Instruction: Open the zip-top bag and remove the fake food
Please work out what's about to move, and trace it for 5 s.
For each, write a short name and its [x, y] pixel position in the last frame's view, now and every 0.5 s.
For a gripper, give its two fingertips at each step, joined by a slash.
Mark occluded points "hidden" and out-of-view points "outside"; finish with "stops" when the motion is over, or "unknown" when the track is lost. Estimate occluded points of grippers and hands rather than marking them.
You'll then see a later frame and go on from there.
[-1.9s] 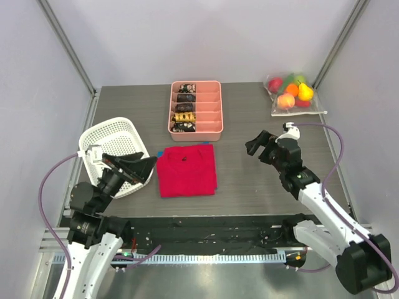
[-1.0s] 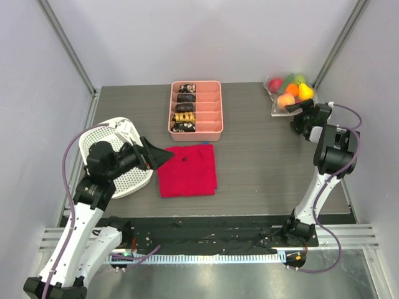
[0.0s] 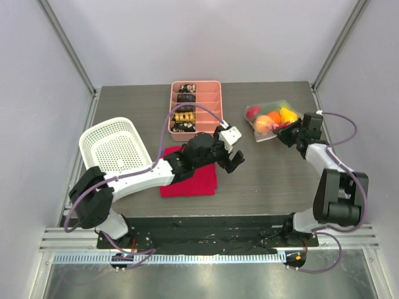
clear polka-dot zip-top bag: [271, 120] [272, 128] [269, 130] [270, 132] [258, 127] [257, 127] [257, 128] [250, 131] [247, 132] [245, 134] [243, 136]
red toy chili pepper: [281, 125] hidden hidden [269, 140] [255, 135] [256, 136] [255, 139] [249, 143] [248, 144] [247, 147] [243, 152]
toy peach: [264, 125] [260, 132] [261, 136] [257, 139] [241, 131] [242, 133] [243, 135] [238, 137] [237, 140] [237, 143] [232, 145]
yellow toy pear: [289, 116] [285, 124] [281, 127] [279, 128] [270, 129] [270, 127] [268, 128] [262, 129] [262, 130] [262, 129] [258, 132]
robot's left gripper: [232, 142]/[244, 158] [242, 135]/[253, 153] [255, 135]/[264, 153] [257, 137]/[257, 137] [245, 120]/[245, 120] [247, 120]/[247, 120] [246, 125]/[246, 125] [247, 106]/[256, 117] [260, 104]/[267, 115] [261, 114]/[263, 116] [259, 119]/[259, 119]
robot's right gripper: [274, 132]/[274, 132] [272, 135]/[272, 135] [269, 135]/[269, 136] [276, 118]/[288, 131] [296, 110]/[306, 124] [290, 110]/[300, 118] [275, 111]/[286, 114] [272, 111]/[272, 111] [267, 110]/[267, 110] [264, 113]/[264, 113] [261, 115]/[270, 110]

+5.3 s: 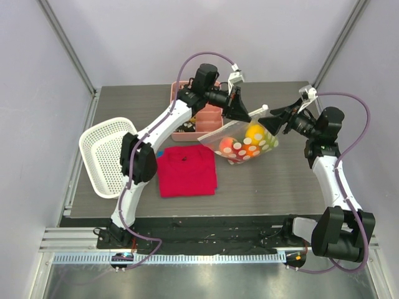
clear polka-dot zip-top bag: [242, 138] [240, 139] [244, 134] [245, 136] [244, 138] [244, 138] [244, 139] [247, 138] [254, 136] stops
red toy chili pepper: [241, 156] [234, 152] [236, 144] [236, 147] [234, 148] [234, 148] [235, 148] [238, 146] [246, 145] [256, 148] [253, 150]
toy peach: [228, 146] [225, 142] [229, 134] [230, 137] [229, 138] [228, 139] [229, 140] [233, 139] [239, 139] [245, 144] [242, 150]
yellow toy pear: [256, 134] [253, 139] [255, 136] [255, 138] [254, 139] [253, 140] [254, 140] [257, 139] [263, 135] [266, 130] [260, 131]
robot's left gripper: [252, 121]/[252, 121] [252, 119]/[252, 119] [249, 107]/[249, 110] [256, 103]/[258, 116] [264, 108]/[266, 114] [266, 108]/[267, 112] [266, 110]/[266, 111] [260, 116]/[260, 116] [252, 117]/[252, 117] [228, 145]/[228, 145] [224, 164]/[224, 165]
robot's right gripper: [259, 119]/[270, 111] [253, 125]/[256, 121] [256, 122]/[256, 122] [255, 124]/[255, 124] [254, 125]/[254, 125] [253, 126]/[253, 126] [251, 127]/[255, 124] [257, 120]/[257, 120] [264, 119]/[264, 119] [267, 113]/[267, 113] [262, 114]/[262, 114]

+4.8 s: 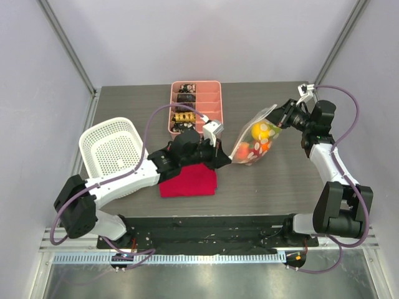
clear polka-dot zip-top bag: [256, 136] [253, 135] [249, 135] [244, 138] [243, 138] [243, 137] [244, 135] [253, 143] [259, 142] [268, 146] [262, 155]
red toy chili pepper: [256, 151] [247, 149] [239, 148] [236, 149] [236, 149] [236, 149] hidden [258, 157] [267, 154] hidden hidden
toy peach: [244, 151] [239, 146] [233, 141] [229, 142] [228, 142] [228, 143] [234, 151] [247, 162] [254, 161] [268, 165] [261, 171]
yellow toy pear: [261, 131] [258, 133] [254, 135] [252, 136] [252, 136] [251, 135] [251, 130] [251, 136] [252, 137] [264, 142] [256, 150]
robot's left gripper: [230, 160]/[230, 160] [216, 167]/[221, 171] [238, 115]/[244, 125] [233, 114]/[238, 121] [233, 112]/[237, 117] [240, 117]/[241, 117] [244, 123]/[244, 123] [258, 123]/[258, 123] [258, 123]/[258, 123] [248, 130]/[253, 131] [260, 135]/[262, 137]
robot's right gripper: [263, 113]/[263, 113] [259, 115]/[259, 115] [252, 119]/[253, 119] [251, 120]/[251, 120] [250, 120]/[250, 120] [249, 121]/[249, 121] [262, 112]/[274, 120] [267, 131]/[281, 138] [276, 147]/[276, 147] [277, 144]/[277, 144] [268, 148]/[268, 148]

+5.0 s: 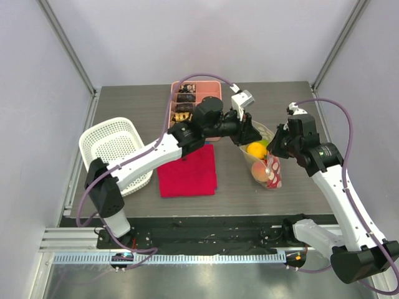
clear polka-dot zip-top bag: [262, 155] [262, 157] [261, 157] [260, 158] [258, 158] [258, 156] [257, 155] [251, 158] [257, 157] [263, 155] [261, 156]
red toy chili pepper: hidden hidden hidden hidden hidden hidden hidden [257, 151] [208, 141] [162, 131] hidden
toy peach: [261, 171] [261, 172] [259, 173] [259, 173] [258, 173] [259, 171] [257, 169] [252, 172] [260, 172] [267, 172] [265, 173]
yellow toy pear: [256, 150] [258, 151] hidden hidden [248, 156] [249, 156] [244, 158] [232, 165] [244, 162] [256, 159] [252, 161]
robot's left gripper: [260, 135]/[262, 137] [263, 156]/[266, 161] [263, 158]/[266, 164] [265, 159]/[265, 159] [262, 153]/[269, 164] [267, 148]/[275, 160] [266, 151]/[268, 154] [256, 147]/[259, 150] [258, 128]/[262, 131] [146, 135]/[151, 135] [120, 164]/[139, 159]
robot's right gripper: [268, 148]/[268, 148] [267, 148]/[268, 148] [265, 148]/[265, 148] [266, 147]/[266, 147] [266, 147]/[266, 147] [266, 146]/[267, 146] [269, 144]/[269, 144] [278, 145]/[278, 145] [275, 145]/[275, 145] [278, 144]/[278, 144] [274, 145]/[275, 145]

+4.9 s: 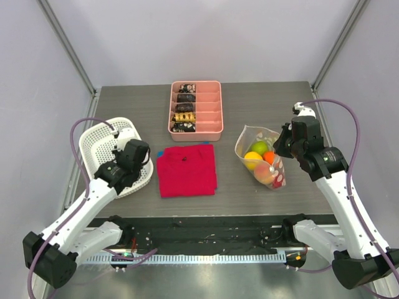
clear polka-dot zip-top bag: [261, 156] [260, 158] [258, 159] [256, 161] [257, 166] [259, 169] [257, 167] [254, 165] [252, 164] [252, 163] [249, 165]
toy peach: [265, 173] [264, 174] [260, 174] [259, 175] [261, 179] [263, 181] [260, 179] [257, 176] [251, 174] [249, 173] [243, 171]
yellow toy pear: [252, 161] [251, 162] [246, 163] [243, 163] hidden hidden hidden [250, 159] [248, 161] stops
robot's left gripper: [125, 161]/[130, 160] [154, 152]/[167, 151] [247, 145]/[251, 149] [259, 156]/[264, 160] [253, 172]/[260, 182] [254, 171]/[263, 182] [251, 167]/[260, 176] [252, 169]/[260, 177] [248, 170]/[258, 180] [249, 170]/[258, 179] [238, 174]/[248, 184]
robot's right gripper: [275, 145]/[276, 145] [274, 145]/[274, 145] [270, 145]/[270, 145] [268, 144]/[268, 144] [265, 153]/[265, 153] [277, 160]/[277, 160] [284, 150]/[298, 160] [274, 174]/[274, 174] [265, 178]/[265, 178] [263, 181]/[263, 181] [269, 166]/[270, 166]

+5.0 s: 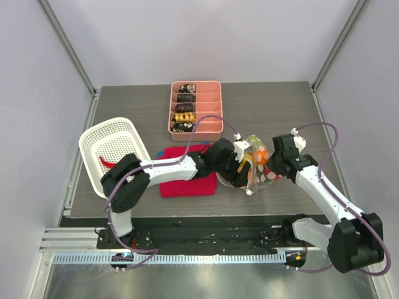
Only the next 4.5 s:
toy peach: [243, 171] [225, 177] [139, 141] [134, 164] [132, 178] stops
yellow toy pear: [246, 161] [247, 164] [247, 164] hidden hidden hidden [237, 168] [238, 170] stops
robot's left gripper: [237, 174]/[248, 184] [216, 172]/[228, 183] [124, 147]/[141, 142] [123, 169]/[138, 159] [134, 160]/[149, 149] [217, 176]/[221, 180] [236, 169]/[242, 174] [238, 162]/[246, 168] [233, 168]/[238, 172] [232, 165]/[246, 175]
robot's right gripper: [269, 166]/[269, 166] [271, 164]/[271, 164] [249, 147]/[268, 150] [228, 177]/[249, 167] [237, 178]/[252, 170] [245, 170]/[245, 170] [236, 165]/[237, 165] stops

